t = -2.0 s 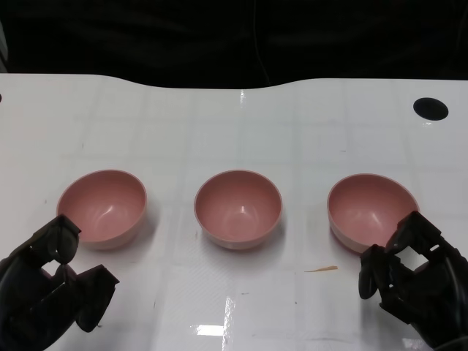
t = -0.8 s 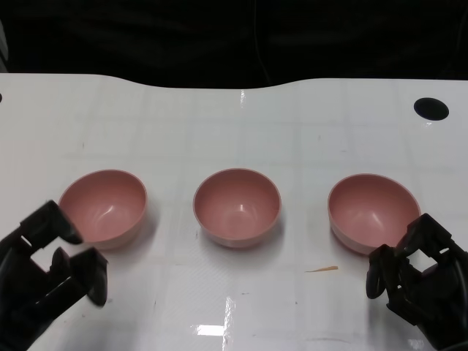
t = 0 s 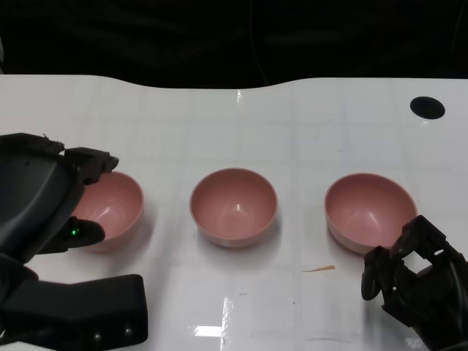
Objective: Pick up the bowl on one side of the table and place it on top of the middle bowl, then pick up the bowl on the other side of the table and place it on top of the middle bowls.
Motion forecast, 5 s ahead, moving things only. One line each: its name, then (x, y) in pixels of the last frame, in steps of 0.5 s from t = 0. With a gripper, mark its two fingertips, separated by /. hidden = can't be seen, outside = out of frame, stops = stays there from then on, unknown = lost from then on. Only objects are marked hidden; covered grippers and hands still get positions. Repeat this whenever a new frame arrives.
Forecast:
pink bowl: (102, 209) (102, 209) (102, 209) (102, 208) (101, 206) (105, 195) (113, 178) (143, 151) (187, 142) (212, 159) (231, 181)
left gripper: (103, 233)/(108, 174) (109, 256)/(117, 187) (114, 257)/(125, 199) (118, 254)/(125, 207) (120, 251)/(124, 215) (122, 238)/(124, 206) (123, 219)/(125, 185) (141, 198)/(150, 163) (177, 190)/(192, 156) (200, 201)/(217, 168) (219, 216)/(237, 184)
right gripper: (380, 249)/(391, 255) (374, 248)/(385, 254) (372, 250)/(383, 256) stops

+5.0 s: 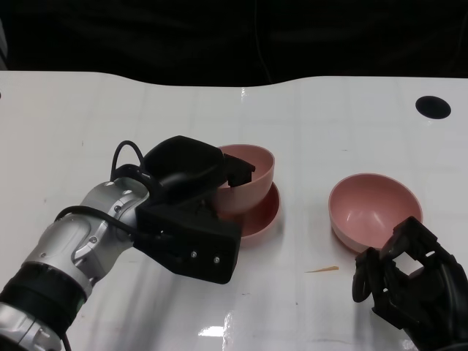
pink bowl: (231, 181) (233, 184) (241, 189) (239, 193) (237, 196) stops
left gripper: (219, 216)/(237, 184) (222, 220)/(241, 185) (223, 228)/(245, 202) (219, 235)/(253, 197) (215, 242)/(262, 193) (213, 250)/(260, 196) (246, 221)/(274, 162) (225, 199)/(253, 166) (172, 217)/(188, 204) (134, 245)/(135, 244) (120, 267)/(110, 271)
right gripper: (371, 250)/(381, 257) (371, 250)/(381, 257) (371, 252)/(382, 258) (372, 252)/(382, 258) (372, 252)/(383, 258) (374, 252)/(384, 259) (375, 252)/(385, 259) (376, 252)/(387, 259) stops

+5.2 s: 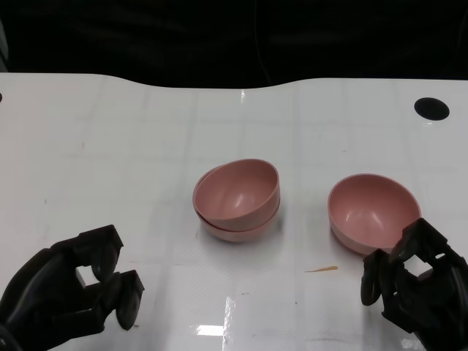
pink bowl: (374, 214) (374, 214) (374, 214) (374, 214) (374, 214) (374, 214) (374, 214) (377, 208) (370, 206) (361, 206) (348, 187)
left gripper: (117, 274)/(103, 279) (104, 272)/(89, 281) (104, 272)/(86, 283) (105, 270)/(89, 282) (105, 267)/(92, 278) (105, 266)/(92, 277) (106, 266)/(98, 273) (110, 265)/(105, 270) stops
right gripper: (379, 252)/(390, 260) (385, 253)/(389, 263) (375, 250)/(364, 243) (363, 254)/(344, 216) (357, 265)/(338, 194) (359, 273)/(341, 203) (357, 272)/(340, 208) (358, 269)/(342, 209) (352, 262)/(342, 213) (344, 254)/(341, 217) (334, 232)/(334, 204)

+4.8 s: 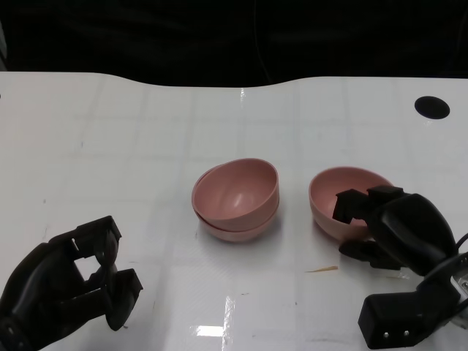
pink bowl: (355, 205) (337, 158) (299, 130) (244, 140) (224, 160) (230, 167) (238, 170) (234, 175) (231, 185) (233, 186) (232, 192)
right gripper: (339, 249)/(341, 220) (326, 207)/(325, 179) (295, 184)/(291, 156) (251, 196)/(241, 169) (235, 213)/(223, 186) (239, 218)/(227, 191) (245, 220)/(234, 192) (243, 224)/(231, 198) (242, 232)/(229, 208) (244, 233)/(225, 202) (245, 246)/(205, 183)

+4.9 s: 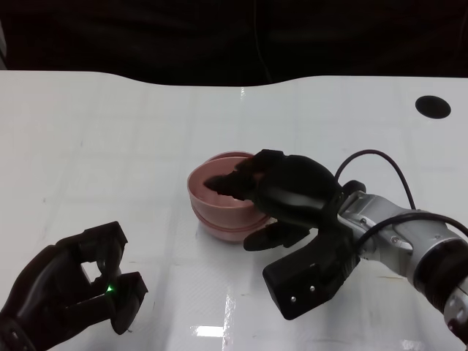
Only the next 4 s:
left gripper: (113, 269)/(110, 275) (113, 269)/(109, 275) (111, 269)/(108, 274) (109, 268)/(106, 274) (107, 267)/(103, 273) (102, 265)/(98, 271) (99, 265)/(99, 266) stops
right gripper: (244, 245)/(205, 184) (250, 249)/(208, 183) (264, 242)/(230, 172) (281, 232)/(257, 159) (304, 226)/(287, 161) (349, 235)/(331, 221) (358, 253)/(342, 249) (356, 260)/(347, 254) (359, 260)/(351, 254)

